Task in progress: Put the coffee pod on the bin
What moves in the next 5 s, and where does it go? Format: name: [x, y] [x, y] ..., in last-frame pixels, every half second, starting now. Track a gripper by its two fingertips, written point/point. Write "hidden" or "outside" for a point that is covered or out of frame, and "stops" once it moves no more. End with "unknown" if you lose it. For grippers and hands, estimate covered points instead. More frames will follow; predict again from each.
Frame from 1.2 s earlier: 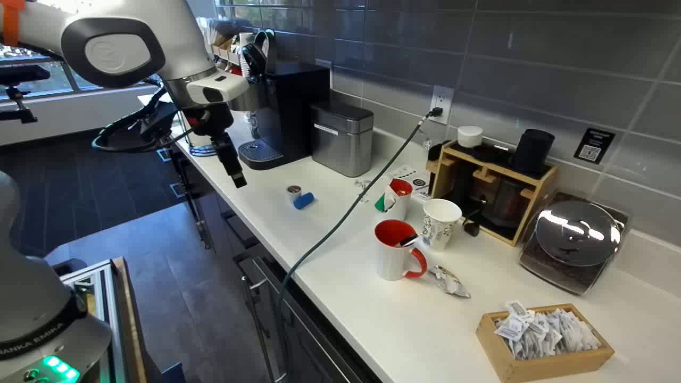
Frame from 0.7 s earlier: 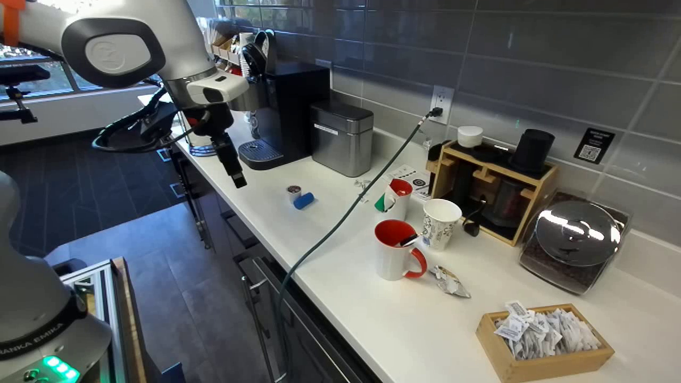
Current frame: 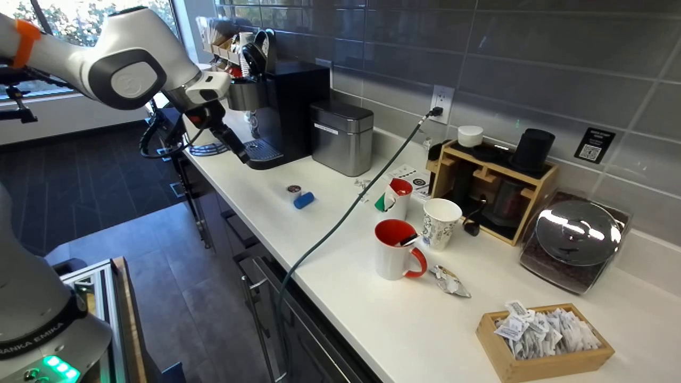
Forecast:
small white coffee pod: [294, 194] [294, 194] [294, 194] [294, 194] [294, 194] [296, 189] [293, 155] [290, 120] [302, 94] [321, 91] [339, 97]
gripper: [247, 161]/[233, 150] [252, 175]/[235, 167] [281, 179]/[263, 169] [296, 189]/[277, 180] [306, 194]/[289, 185] [303, 190]/[292, 184] [294, 121]/[283, 117] [293, 101]/[281, 96] [306, 89]/[294, 89] [325, 87]/[313, 91] [347, 88]/[335, 93]

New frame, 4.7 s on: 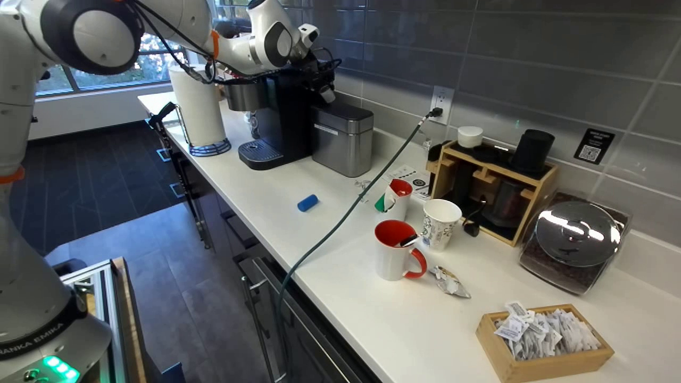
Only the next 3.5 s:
small white coffee pod: [328, 95] [347, 99] stops
gripper: [333, 88]/[322, 92] [354, 93]/[342, 98] [354, 95]/[342, 98] [352, 99]/[343, 97] [352, 99]/[341, 93] [358, 80]/[343, 74] [345, 61]/[327, 57] [317, 57]/[295, 54]

